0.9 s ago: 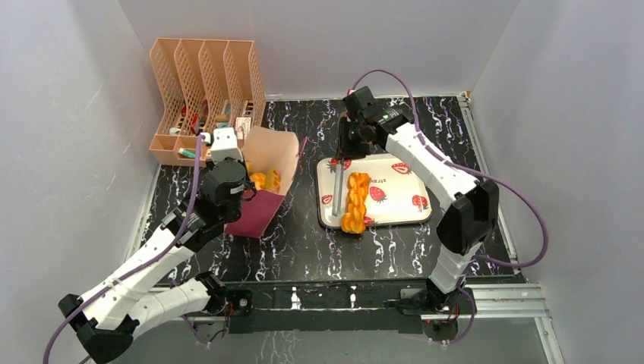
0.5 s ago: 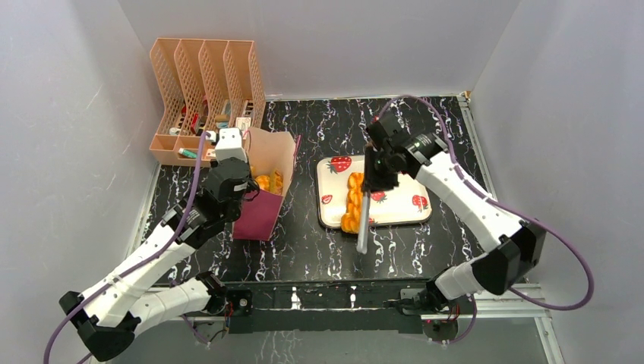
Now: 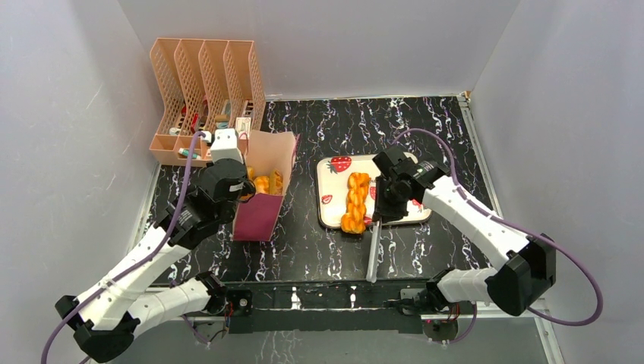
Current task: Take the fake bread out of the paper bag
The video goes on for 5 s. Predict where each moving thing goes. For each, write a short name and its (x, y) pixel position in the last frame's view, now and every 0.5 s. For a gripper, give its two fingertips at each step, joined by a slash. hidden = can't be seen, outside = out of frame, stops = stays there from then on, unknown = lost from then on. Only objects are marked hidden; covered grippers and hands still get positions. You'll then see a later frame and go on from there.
maroon and brown paper bag: (264, 185) (265, 186) (262, 189) (261, 190) (259, 190) (252, 192) (240, 196) (232, 199) stops
braided fake bread: (355, 203) (354, 203) (349, 200) (339, 195) stops
robot's left gripper: (242, 169)/(242, 169) (245, 170)/(245, 170) (241, 175)/(241, 175) (239, 177)/(239, 177) (238, 177)/(238, 177) (221, 177)/(221, 177) (205, 181)/(205, 181) (201, 185)/(201, 185) stops
robot's right gripper: (374, 220)/(378, 221) (368, 218)/(372, 219) (366, 217)/(369, 218) (345, 206)/(349, 206) (347, 195)/(351, 195) (320, 214)/(324, 213) (300, 220)/(306, 218) (277, 198)/(286, 195) (278, 203)/(303, 193) (262, 193)/(289, 183) (271, 213)/(295, 203)

